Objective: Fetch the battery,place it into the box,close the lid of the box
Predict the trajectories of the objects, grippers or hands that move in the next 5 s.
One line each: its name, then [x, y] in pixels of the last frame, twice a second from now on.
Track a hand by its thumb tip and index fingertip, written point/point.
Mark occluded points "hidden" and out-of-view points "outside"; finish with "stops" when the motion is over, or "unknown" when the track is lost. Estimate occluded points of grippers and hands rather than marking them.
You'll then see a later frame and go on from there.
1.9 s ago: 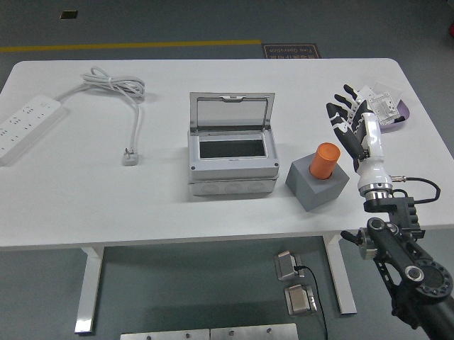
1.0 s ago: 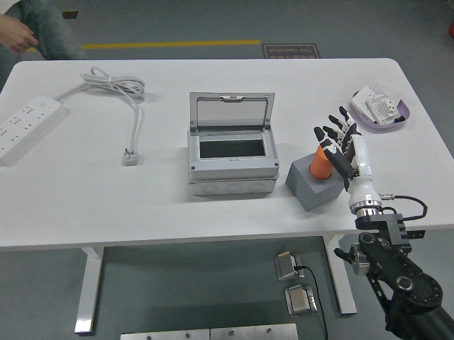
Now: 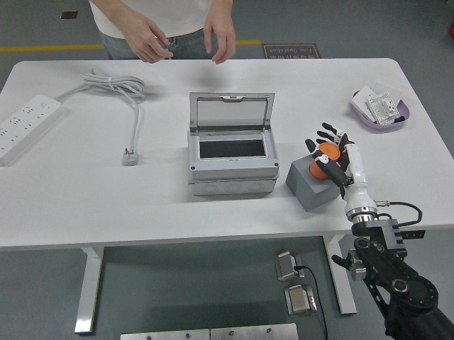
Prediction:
orange cylindrical battery: [324, 161] [324, 161] [324, 161] [324, 161] [323, 161] [324, 157] [327, 140] [308, 113] [269, 104] [242, 119] [240, 132]
five-fingered robot hand: [307, 141]/[323, 124] [306, 149]/[322, 126] [305, 151]/[314, 134] [310, 149]/[311, 139] [310, 150]/[309, 141] [312, 146]/[310, 135] [313, 130]/[311, 117] [287, 108]/[284, 98] [249, 105]/[244, 96] [223, 123]/[219, 117] [223, 137]/[218, 131]
human hand on the left: [168, 44]/[172, 55] [216, 96]/[214, 110] [212, 99]/[216, 117] outside outside outside outside outside outside outside outside
human hand on the right: [209, 52]/[214, 60] [232, 96]/[236, 115] [233, 99]/[240, 121] stops

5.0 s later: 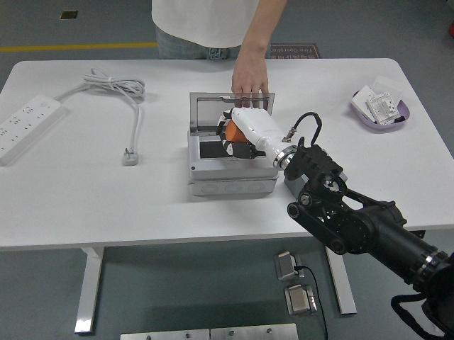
orange cylindrical battery: [240, 132] [240, 137] [233, 150] stops
transparent hinged box lid: [231, 111] [231, 111] [231, 111] [231, 111] [231, 111] [231, 112] [231, 118] [232, 131] [232, 140] stops
five-fingered robot hand: [223, 137]/[218, 131] [223, 148]/[215, 117] [214, 143]/[219, 104] [218, 115]/[229, 72] [230, 103]/[244, 66] [235, 115]/[248, 80] [231, 132]/[240, 92] [237, 152]/[245, 114] [247, 150]/[256, 112] [289, 130]/[305, 97] [317, 125]/[332, 103]
human hand on the left: outside outside outside [217, 82]/[216, 101] [217, 93]/[217, 113] [217, 94]/[217, 115] [218, 90]/[217, 114] [220, 89]/[217, 112] outside outside outside
human hand on the right: [234, 98]/[240, 121] [234, 98]/[240, 121] [234, 98]/[240, 121] [234, 98]/[240, 121] [234, 98]/[240, 121] [234, 97]/[240, 121] [234, 95]/[240, 121] [234, 94]/[239, 118] [224, 92]/[238, 101] [90, 56]/[95, 60] outside

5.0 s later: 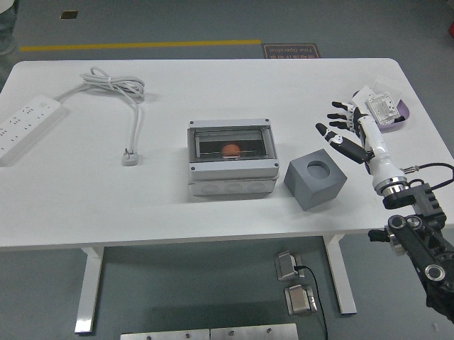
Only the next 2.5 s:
five-fingered robot hand: [317, 125]/[332, 103] [345, 78]/[316, 68] [407, 69]/[360, 63] [446, 93]/[413, 57] [453, 92]/[432, 46] [453, 91]/[448, 43]

